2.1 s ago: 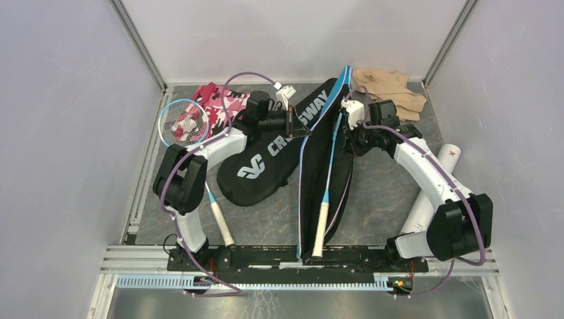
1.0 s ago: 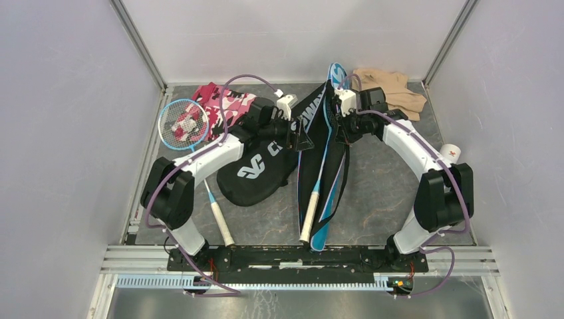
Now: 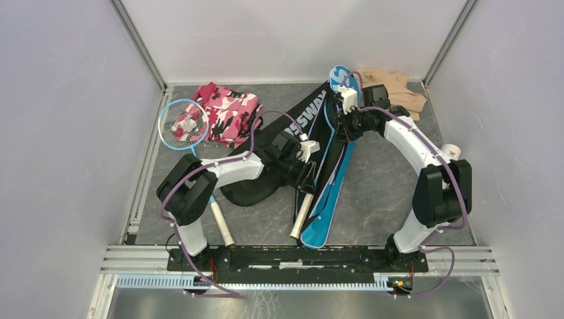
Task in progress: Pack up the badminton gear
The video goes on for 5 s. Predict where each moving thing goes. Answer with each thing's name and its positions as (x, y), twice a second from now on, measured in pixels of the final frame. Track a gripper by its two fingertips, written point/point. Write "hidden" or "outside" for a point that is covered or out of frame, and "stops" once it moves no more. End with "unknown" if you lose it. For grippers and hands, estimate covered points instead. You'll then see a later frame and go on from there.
blue racket bag: (330, 157) (335, 157) (339, 156) (341, 154) (339, 154) (335, 159) stops
blue badminton racket: (324, 154) (329, 153) (333, 151) (334, 150) (334, 152) (335, 156) stops
robot's left gripper: (309, 189)/(316, 192) (316, 191)/(319, 192) (326, 185)/(329, 186) (333, 184)/(336, 185) (337, 183)/(341, 184) (325, 176)/(331, 181) (249, 141)/(266, 150) (190, 151)/(211, 152) (189, 159)/(201, 156) (197, 162)/(203, 160) (198, 160)/(199, 159)

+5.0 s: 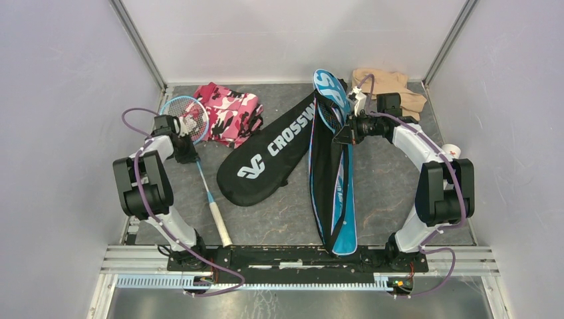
blue racket bag: (333, 160) (331, 157) (329, 143) (328, 148) (329, 149) (335, 150) (334, 150) (334, 150) (334, 151) stops
blue badminton racket: (199, 168) (196, 144) (243, 138) (265, 150) (273, 152) (292, 160) (303, 168) (304, 173) (305, 174) (311, 170) (322, 162)
robot's left gripper: (198, 160)/(199, 159) (198, 137)/(199, 137) (245, 135)/(245, 135) (264, 152)/(265, 153) (277, 153)/(277, 153) (303, 157)/(303, 158) (311, 159)/(319, 166) (295, 179)/(305, 190) (298, 190)/(301, 194) (307, 188)/(308, 189) (325, 172)/(326, 172)
robot's right gripper: (333, 139)/(333, 139) (336, 135)/(336, 135) (339, 120)/(339, 120) (337, 125)/(337, 125) (336, 127)/(336, 127) (336, 129)/(336, 129) (336, 131)/(336, 131) (335, 129)/(335, 129) (335, 129)/(335, 129) (335, 131)/(335, 131) (330, 135)/(330, 135)

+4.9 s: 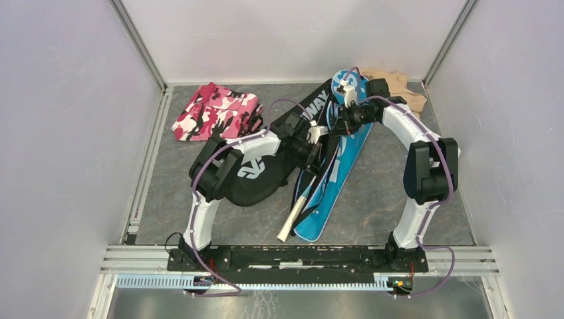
blue racket bag: (334, 154) (333, 157) (334, 157) (336, 157) (337, 159) (335, 161) (329, 161) (319, 175) (315, 186) (314, 188) (308, 182)
blue badminton racket: hidden hidden hidden hidden hidden hidden (327, 159) (317, 171) (315, 181) (314, 183) (308, 180)
blue badminton racket: (321, 162) (324, 159) (325, 159) (329, 157) hidden hidden (328, 159) (318, 171) (316, 181) (315, 183) (309, 179)
robot's left gripper: (321, 176)/(322, 177) (317, 175)/(327, 177) (311, 198)/(319, 202) (319, 199)/(323, 200) (327, 196)/(332, 197) (306, 171)/(316, 181) (278, 118)/(289, 138) (277, 102)/(280, 130) (274, 111)/(267, 137) (279, 125)/(271, 142) (266, 130)/(266, 130)
robot's right gripper: (330, 134)/(330, 134) (330, 136)/(330, 136) (332, 135)/(332, 135) (333, 137)/(333, 137) (334, 138)/(334, 138) (335, 140)/(335, 140) (336, 136)/(336, 136) (319, 150)/(319, 150) (312, 163)/(312, 163) (310, 166)/(310, 166) (309, 158)/(309, 158)

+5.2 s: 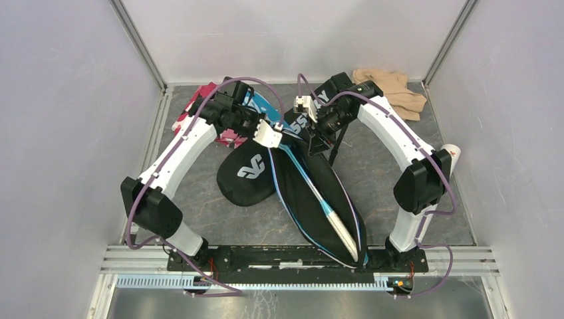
blue racket bag: (305, 180) (297, 170) (290, 147) (286, 148) (285, 151) (289, 161) (291, 164) stops
blue badminton racket: (306, 178) (295, 167) (291, 149) (289, 147) hidden hidden hidden hidden hidden hidden hidden
blue badminton racket: (307, 177) (297, 165) (292, 147) (289, 145) hidden hidden hidden hidden hidden hidden hidden
robot's left gripper: (260, 126)/(260, 126) (243, 113)/(243, 114) (240, 124)/(240, 125) (245, 135)/(245, 136) (244, 141)/(244, 142) (241, 147)/(243, 154) (241, 154)/(242, 157) (241, 156)/(241, 156) (242, 155)/(242, 155) (243, 154)/(243, 154) (252, 135)/(252, 156)
robot's right gripper: (309, 154)/(309, 150) (316, 149)/(320, 129) (320, 159)/(321, 137) (324, 180)/(323, 160) (325, 166)/(325, 166) (325, 167)/(325, 167) (326, 164)/(326, 164) (329, 167)/(330, 147) (326, 171)/(325, 145) (322, 168)/(321, 159) (323, 166)/(323, 166)

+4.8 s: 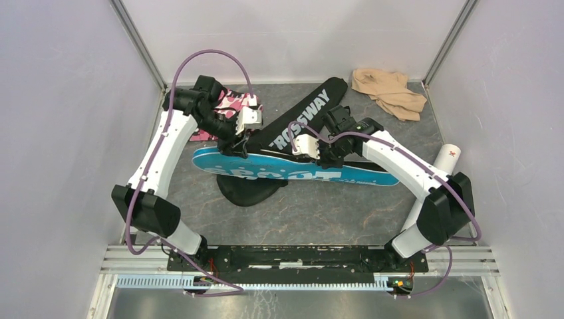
blue racket bag: (293, 165) (295, 164) (296, 164) (298, 164) (302, 165) (303, 165) stops
robot's left gripper: (248, 146)/(248, 157) (266, 138)/(262, 164) (278, 142)/(274, 164) (263, 151)/(260, 163) (240, 144)/(238, 157) (245, 136)/(242, 156) (280, 142)/(271, 165) (274, 153)/(269, 165) (257, 147)/(254, 157) (243, 147)/(241, 158) (242, 152)/(241, 158)
robot's right gripper: (322, 166)/(322, 166) (323, 163)/(323, 163) (323, 165)/(323, 165) (326, 164)/(326, 164) (332, 165)/(332, 165) stops

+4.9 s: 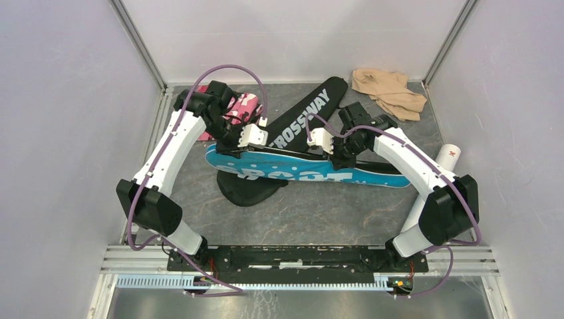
blue racket bag: (306, 166) (310, 166) (314, 166) (319, 165) stops
robot's left gripper: (242, 152)/(241, 157) (248, 155)/(248, 160) (255, 157)/(255, 161) (258, 158)/(258, 162) (259, 157)/(259, 161) (259, 156)/(259, 161) (262, 147)/(263, 162) (290, 144)/(285, 170) (289, 153)/(284, 171) (280, 156)/(278, 164) (273, 154)/(271, 162)
robot's right gripper: (334, 167)/(334, 167) (324, 165)/(326, 149) (289, 145)/(290, 131) (266, 156)/(266, 145) (286, 156)/(287, 132) (315, 172)/(315, 149) (324, 160)/(324, 160) stops

